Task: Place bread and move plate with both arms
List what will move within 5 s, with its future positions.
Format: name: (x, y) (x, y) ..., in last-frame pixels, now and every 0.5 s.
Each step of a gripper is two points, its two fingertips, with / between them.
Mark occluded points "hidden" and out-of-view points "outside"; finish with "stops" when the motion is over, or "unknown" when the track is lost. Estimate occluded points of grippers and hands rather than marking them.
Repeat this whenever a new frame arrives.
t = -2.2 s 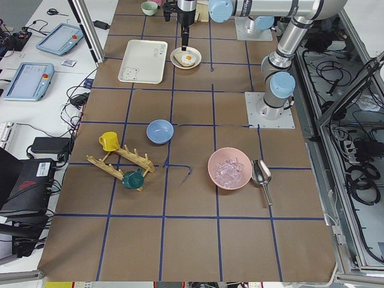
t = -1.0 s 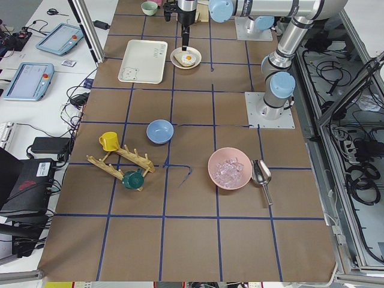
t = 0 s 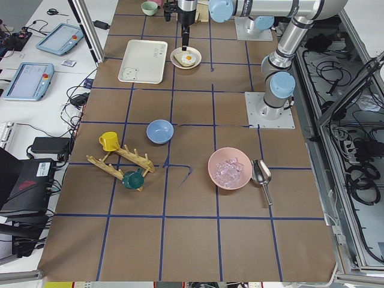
robot's right gripper: outside outside outside outside outside outside outside outside (188, 15)/(188, 4) (192, 22)/(193, 11) (192, 23)/(192, 11)

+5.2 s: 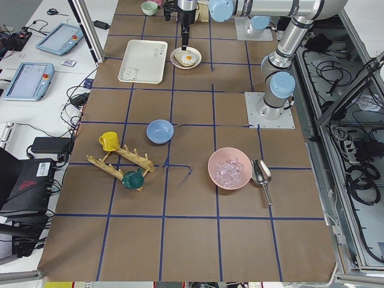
robot's right gripper: (192, 22)/(193, 11) (192, 23)/(193, 12) (192, 22)/(193, 12) (193, 21)/(193, 12) (193, 19)/(194, 15) (193, 18)/(194, 17) (192, 14)/(192, 13) (184, 12)/(184, 11) (177, 21)/(177, 20) (185, 35)/(185, 35) (192, 46)/(192, 45)

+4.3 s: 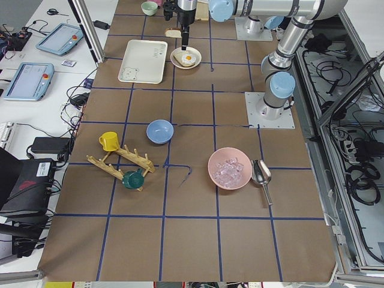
plain bread slice: (175, 33) (179, 38) (183, 44) (186, 49) (187, 51) (188, 52) stops
robot's left gripper: (184, 51)/(183, 38) (184, 51)/(183, 38) (184, 51)/(183, 38) (184, 51)/(183, 38) (184, 51)/(183, 38) (184, 51)/(183, 38) (184, 51)/(183, 38) (184, 51)/(183, 38) (184, 51)/(183, 39) (184, 55)/(184, 43) (187, 63)/(187, 51)
robot's right gripper: (182, 31)/(182, 30) (190, 42)/(190, 42) (193, 49)/(193, 48) (192, 48)/(192, 47) (192, 50)/(192, 49) (193, 52)/(194, 51) (192, 54)/(194, 49) (181, 46)/(185, 36) (174, 19)/(175, 9) outside outside

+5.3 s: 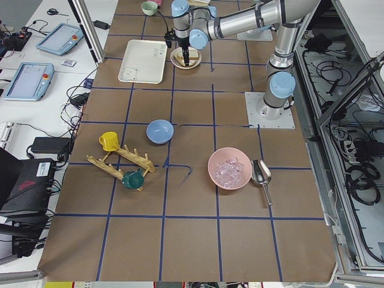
plain bread slice: (188, 55) (188, 55) (188, 55) (188, 54) (187, 54) (183, 52) (172, 50) (158, 51) (147, 53) stops
round cream plate: (185, 58) (185, 58) (185, 58) (185, 57) (185, 57) (181, 55) (171, 53) (157, 54) (146, 56) stops
bread slice with fried egg: (185, 58) (185, 58) (185, 58) (185, 58) (185, 58) (181, 56) (171, 54) (157, 56) (146, 57) stops
robot's left gripper: (187, 66)/(186, 54) (189, 69)/(187, 58) (191, 72)/(189, 62) (192, 72)/(189, 64) (191, 69)/(190, 68) (187, 65)/(187, 65) (177, 59)/(177, 58) (165, 60)/(165, 59) (151, 63)/(151, 63) (150, 67)/(150, 67) (150, 68)/(149, 67)

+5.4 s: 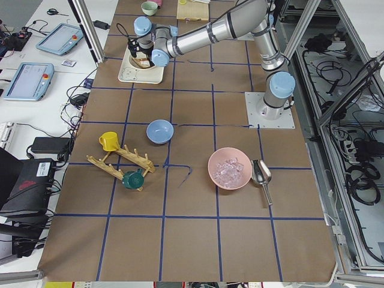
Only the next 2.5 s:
robot's left gripper: (152, 65)/(148, 54) (171, 53)/(166, 40) (188, 47)/(185, 35) (186, 39)/(185, 29) (183, 38)/(182, 25) (183, 39)/(183, 26)

